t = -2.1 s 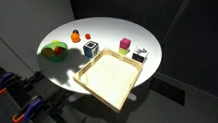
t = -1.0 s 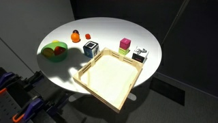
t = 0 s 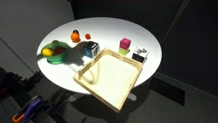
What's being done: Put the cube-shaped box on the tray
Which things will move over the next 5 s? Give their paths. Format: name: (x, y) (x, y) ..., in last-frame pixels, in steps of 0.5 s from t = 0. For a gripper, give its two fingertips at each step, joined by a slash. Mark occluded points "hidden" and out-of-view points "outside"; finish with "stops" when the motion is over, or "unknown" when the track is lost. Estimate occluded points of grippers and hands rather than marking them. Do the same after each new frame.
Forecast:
gripper: (69, 1)/outside (83, 12)/(71, 8) (90, 21)/(79, 16) (92, 21)/(81, 17) (92, 24)/(81, 20) (93, 35)/(83, 31) (95, 41)/(84, 38) (95, 44)/(84, 41) (96, 47)/(85, 43) (96, 47)/(87, 44) (94, 46)/(90, 45)

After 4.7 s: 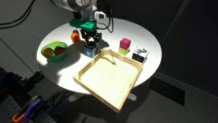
blue and black patterned cube: (91, 50) (92, 48) (93, 46) (98, 46) (104, 50) (108, 55) (107, 59) stops
gripper: (96, 47)/(88, 45) (93, 45)/(91, 44) (94, 40)/(93, 40) (98, 39)/(97, 38) (105, 45)/(103, 44) (110, 50)/(109, 49) (110, 55)/(105, 53) (110, 53)/(100, 48) (104, 47)/(93, 42) (93, 43)/(82, 38) (84, 39)/(72, 35)

